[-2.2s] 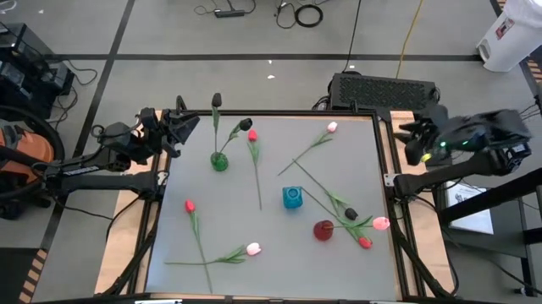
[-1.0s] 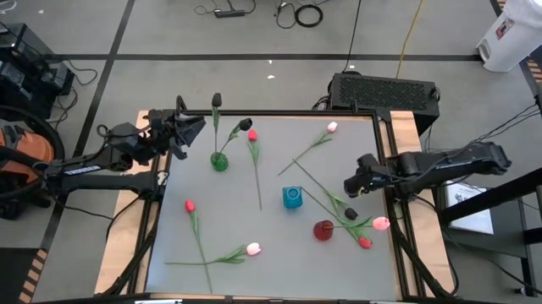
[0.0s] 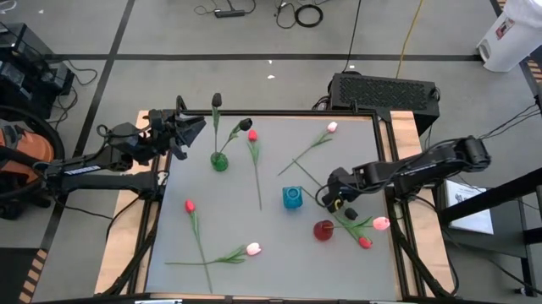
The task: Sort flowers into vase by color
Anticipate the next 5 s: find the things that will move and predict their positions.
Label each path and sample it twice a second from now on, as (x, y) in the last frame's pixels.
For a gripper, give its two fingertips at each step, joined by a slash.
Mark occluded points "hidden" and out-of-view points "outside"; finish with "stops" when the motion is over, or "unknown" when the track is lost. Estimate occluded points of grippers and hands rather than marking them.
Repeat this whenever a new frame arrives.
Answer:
black tulip: (328, 192) (328, 192) (328, 192) (328, 192) (328, 192) (334, 192) (339, 189) (341, 186) (342, 183) (338, 173) (331, 161)
robot's left gripper: (205, 118)/(206, 123) (205, 118)/(206, 123) (205, 118)/(206, 123) (205, 118)/(206, 123) (205, 119)/(207, 124) (206, 120)/(207, 125) (206, 120)/(207, 125) (206, 120)/(207, 125) (205, 120)/(206, 126) (192, 108)/(193, 116) (187, 87)/(191, 98)
robot's right gripper: (330, 203)/(340, 197) (330, 205)/(339, 199) (330, 205)/(338, 200) (333, 203)/(335, 202) (336, 204)/(336, 204) (343, 203)/(343, 203) (350, 198)/(350, 198) (352, 195)/(352, 195) (357, 192)/(357, 192) (352, 185)/(352, 185) (340, 177)/(340, 177)

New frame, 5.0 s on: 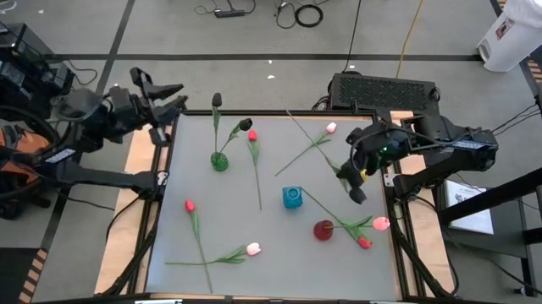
black tulip: (330, 160) (316, 138) (303, 124) (282, 125) (277, 126) (275, 136) (273, 149) (271, 152) (269, 149) (267, 146) (266, 143)
robot's left gripper: (189, 87)/(193, 98) (220, 92)/(223, 103) (246, 98)/(245, 105) (264, 110)/(263, 115) (270, 126)/(269, 131) (272, 130)/(271, 135) (272, 130)/(271, 135) (272, 131)/(271, 134) (272, 132)/(271, 132) (271, 132)/(271, 132) (268, 126)/(268, 126)
robot's right gripper: (338, 176)/(338, 176) (320, 155)/(320, 155) (305, 140)/(305, 140) (284, 146)/(284, 146) (277, 144)/(277, 144) (276, 153)/(276, 153) (277, 166)/(277, 166) (273, 171)/(273, 171) (272, 166)/(272, 166) (271, 165)/(272, 165) (271, 157)/(271, 158)

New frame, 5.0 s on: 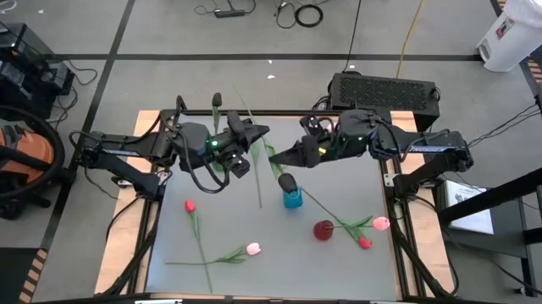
black tulip: (266, 144) (263, 136) (237, 111) (155, 64) (103, 66) (141, 99) (170, 115) (185, 124) (189, 122) (206, 123) (211, 122)
robot's left gripper: (269, 127)/(269, 127) (262, 118)/(262, 118) (236, 98)/(236, 98) (167, 67)/(167, 67) (126, 78)/(126, 79) (167, 112)/(167, 112) (193, 124)/(193, 125) (201, 131)/(201, 131) (203, 128)/(203, 128) (215, 124)/(216, 124) (218, 123)/(218, 123)
robot's right gripper: (270, 158)/(270, 159) (285, 130)/(284, 130) (307, 109)/(305, 105) (305, 117)/(304, 112) (314, 124)/(314, 115) (354, 120)/(353, 111) (355, 124)/(354, 115) (351, 135)/(349, 126) (344, 139)/(342, 130) (337, 141)/(335, 132) (337, 141)/(335, 133)

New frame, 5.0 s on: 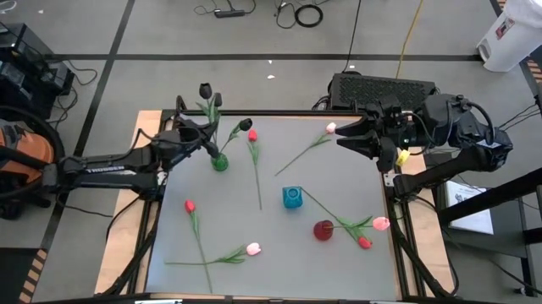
black tulip: (211, 122) (213, 123) (213, 123) (218, 126) (220, 130) (218, 135) stops
black tulip: (216, 125) (216, 125) (216, 125) (216, 125) (217, 128) (219, 134) stops
black tulip: (234, 137) (234, 137) (234, 137) (234, 136) (233, 138) (228, 143) (226, 147) stops
robot's left gripper: (218, 123)/(218, 123) (219, 125)/(219, 125) (219, 126)/(219, 126) (226, 129)/(226, 129) (229, 133)/(229, 133) (228, 144)/(228, 144) (219, 142)/(222, 145) (217, 141)/(221, 145) (211, 143)/(214, 148) (204, 151)/(207, 156) (198, 169)/(201, 171)

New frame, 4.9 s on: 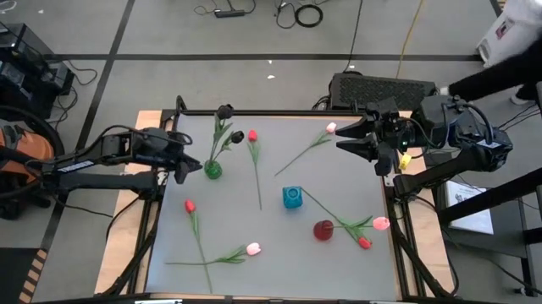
robot's left gripper: (199, 164)/(202, 168) (188, 187)/(192, 188) (190, 201)/(195, 201) (194, 223)/(200, 223) (194, 228)/(201, 227) (187, 223)/(194, 223) (186, 220)/(193, 220) (193, 225)/(200, 225) (200, 229)/(207, 229) (201, 227)/(205, 227) (204, 226)/(204, 226)
robot's right gripper: (336, 144)/(335, 134) (336, 146)/(335, 135) (337, 153)/(336, 141) (339, 158)/(339, 146) stops

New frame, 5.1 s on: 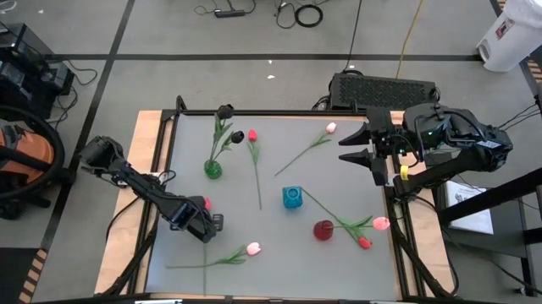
red tulip: (205, 241) (207, 242) (213, 230) (225, 203) (244, 171) (266, 149) (281, 145) (290, 150) (293, 152) stops
robot's left gripper: (205, 227)/(205, 227) (211, 229)/(211, 229) (219, 217)/(219, 217) (232, 195)/(232, 195) (246, 164)/(246, 164) (270, 146)/(270, 146) (288, 147)/(288, 147) (294, 150)/(294, 150) (294, 152)/(294, 152) (293, 151)/(294, 154) (278, 147)/(279, 154)
robot's right gripper: (339, 157)/(338, 145) (339, 157)/(338, 145) (338, 157)/(338, 145) (336, 157)/(337, 147) (326, 158)/(327, 147) (322, 150)/(322, 138) (306, 151)/(305, 138) (293, 150)/(293, 138) (292, 145)/(293, 140) (293, 143)/(293, 142) (300, 138)/(300, 137)

